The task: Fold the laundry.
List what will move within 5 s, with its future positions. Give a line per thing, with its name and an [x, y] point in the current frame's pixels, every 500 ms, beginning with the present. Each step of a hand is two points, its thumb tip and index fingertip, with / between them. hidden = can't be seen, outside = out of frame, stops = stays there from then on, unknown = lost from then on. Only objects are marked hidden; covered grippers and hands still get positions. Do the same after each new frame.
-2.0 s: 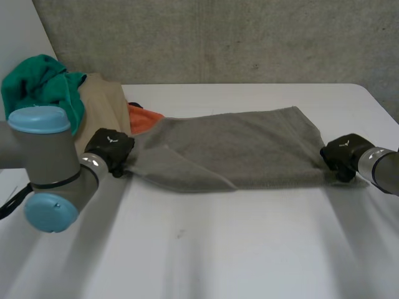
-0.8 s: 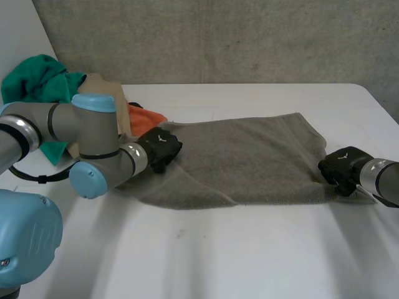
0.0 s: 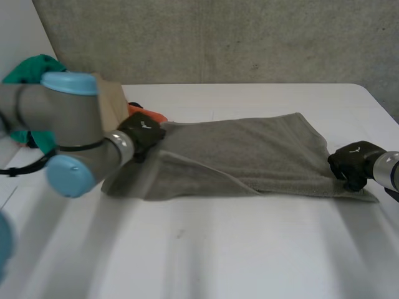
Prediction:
grey towel: [229, 161] [229, 176] [163, 118] [149, 118] [134, 118] [168, 153] [215, 191] [185, 153] [154, 116] [156, 116] [207, 171]
left robot hand: [150, 154]/[160, 145] [99, 161]/[107, 148] [76, 28]/[80, 17] outside outside outside [96, 153]/[103, 142] [84, 95]/[91, 88] [72, 37]/[80, 33] [77, 37]/[84, 33] [107, 124]/[110, 115]
right robot hand: [347, 187]/[339, 178] [364, 201]/[352, 194] [367, 50]/[357, 42] [319, 87]/[311, 77] [270, 124]/[264, 112] [285, 159]/[278, 149] [320, 184]/[311, 176] [270, 175]/[262, 156] [220, 165]/[214, 137] [213, 173]/[205, 140] [271, 206]/[253, 176]

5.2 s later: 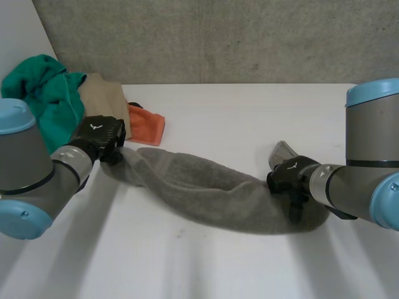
grey towel: [228, 193] [232, 189] [228, 178] [219, 109] [234, 147] [239, 150] [240, 151] [241, 166] [247, 193] [244, 180] [240, 166]
left robot hand: [118, 159]/[121, 148] [120, 155]/[124, 144] [112, 149]/[116, 138] [99, 85]/[102, 75] [125, 155]/[127, 145] [126, 153]/[127, 143] [123, 157]/[125, 147] [112, 186]/[118, 174] [102, 233]/[112, 219] [111, 223]/[120, 209] [120, 213]/[127, 200]
right robot hand: [294, 220]/[272, 190] [311, 174]/[290, 146] [304, 157]/[292, 148] [341, 94]/[333, 87] [327, 175]/[314, 159] [341, 180]/[318, 153] [346, 189]/[330, 171] [360, 208]/[350, 200] [391, 233]/[377, 223] [384, 214]/[372, 205] [376, 194]/[367, 186]

